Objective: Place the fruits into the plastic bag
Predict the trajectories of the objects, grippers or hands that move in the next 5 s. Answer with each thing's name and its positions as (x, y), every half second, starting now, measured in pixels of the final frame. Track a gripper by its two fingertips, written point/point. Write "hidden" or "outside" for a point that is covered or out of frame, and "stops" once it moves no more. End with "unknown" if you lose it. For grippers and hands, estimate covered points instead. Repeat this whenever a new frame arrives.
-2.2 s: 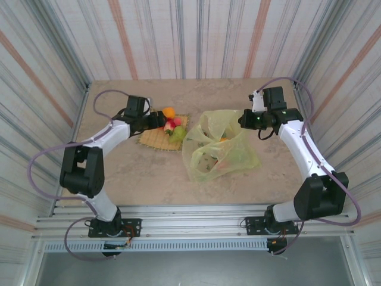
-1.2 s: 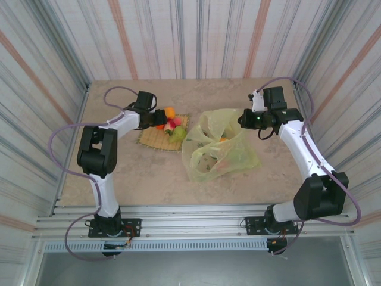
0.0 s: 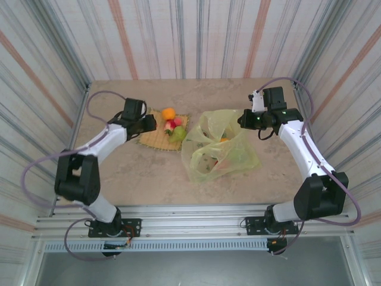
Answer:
red-orange round fruit: hidden (184, 142) (197, 152) hidden hidden hidden (216, 151) stops
robot's left gripper: (145, 125)/(155, 123) (174, 139)/(184, 142) (189, 153)/(198, 158) (208, 144)/(218, 148) (208, 140)/(220, 143) (207, 140)/(221, 145) (194, 142)/(207, 148) (172, 135)/(184, 139) (154, 120)/(170, 118) (158, 114)/(175, 112) (160, 114)/(177, 112)

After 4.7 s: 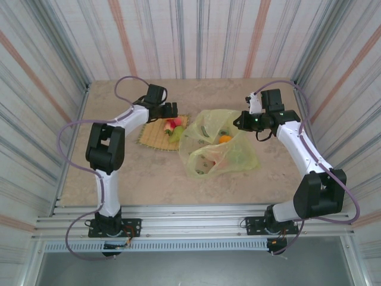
orange: hidden hidden hidden hidden hidden hidden hidden hidden (224, 136) hidden (215, 137)
robot's left gripper: (159, 113)/(176, 111) (161, 114)/(177, 113) (163, 113)/(175, 112) (159, 112)/(171, 111) (153, 115)/(165, 114) (181, 142)/(191, 146) (207, 143)/(217, 147) (211, 131)/(222, 133) (211, 129)/(227, 132) (207, 128)/(225, 132) (200, 137)/(215, 143)

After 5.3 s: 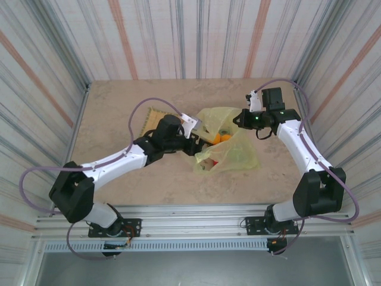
red strawberry-like fruit: hidden (170, 126) (170, 126) (170, 126) (170, 126) (169, 126) (167, 126) (163, 128) (180, 139) hidden (235, 146)
robot's left gripper: (198, 138)/(211, 146) (176, 132)/(188, 139) (157, 124)/(173, 121) (158, 125)/(174, 121) (162, 128)/(177, 124) (163, 130)/(176, 126) (163, 128)/(173, 126) (154, 126)/(163, 123) (181, 144)/(190, 148) (213, 147)/(221, 152) (229, 147)/(238, 151)

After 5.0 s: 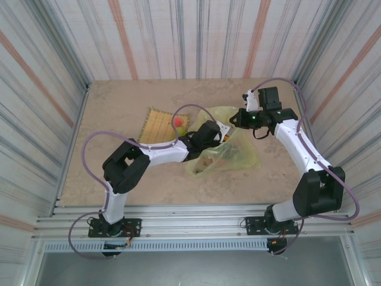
red strawberry-like fruit: (235, 146) (231, 154) stops
robot's left gripper: (229, 147)/(238, 151) (229, 146)/(240, 150) (226, 145)/(239, 150) (217, 144)/(229, 150) (199, 144)/(210, 152) (192, 144)/(200, 153) (157, 121)/(171, 119) (166, 116)/(181, 115) (173, 117)/(187, 119) (174, 119)/(185, 121) (173, 120)/(181, 121)

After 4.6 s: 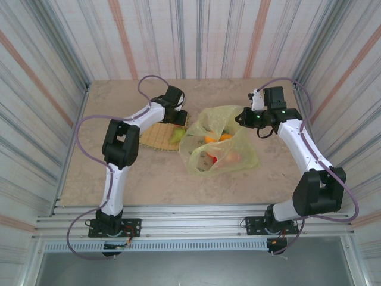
red-orange round fruit: (213, 153) (213, 153) (213, 153) (213, 153) (213, 153) (212, 151) (213, 146) (215, 143) (214, 145) (212, 147) (211, 147)
small pink peach: (177, 122) hidden hidden (167, 126) hidden (221, 140) hidden hidden hidden (221, 138) (221, 139)
yellow-green plastic bag: (219, 142) (219, 142) (219, 142) (219, 142) (222, 142) (223, 141) (223, 140) (223, 138) (223, 137) (223, 137) (226, 138)
robot's left gripper: (174, 119)/(184, 121) (173, 120)/(180, 121) (159, 119)/(166, 119) (158, 121)/(165, 121) (190, 148)/(197, 150) (215, 144)/(221, 147) (222, 131)/(230, 133) (222, 128)/(233, 129) (218, 126)/(233, 129) (214, 132)/(229, 136) (213, 139)/(224, 148)

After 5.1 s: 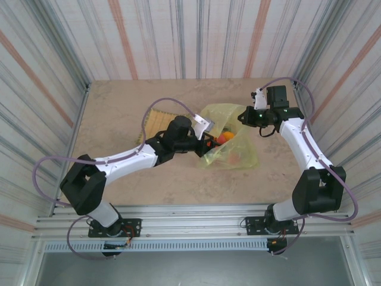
robot's left gripper: (213, 139)/(224, 148) (193, 134)/(207, 143) (163, 126)/(180, 133) (161, 141)/(177, 147) (172, 134)/(187, 142) (174, 128)/(189, 135) (172, 128)/(185, 134) (160, 128)/(172, 131) (160, 131)/(175, 136) (158, 133)/(172, 138) (158, 134)/(170, 137)

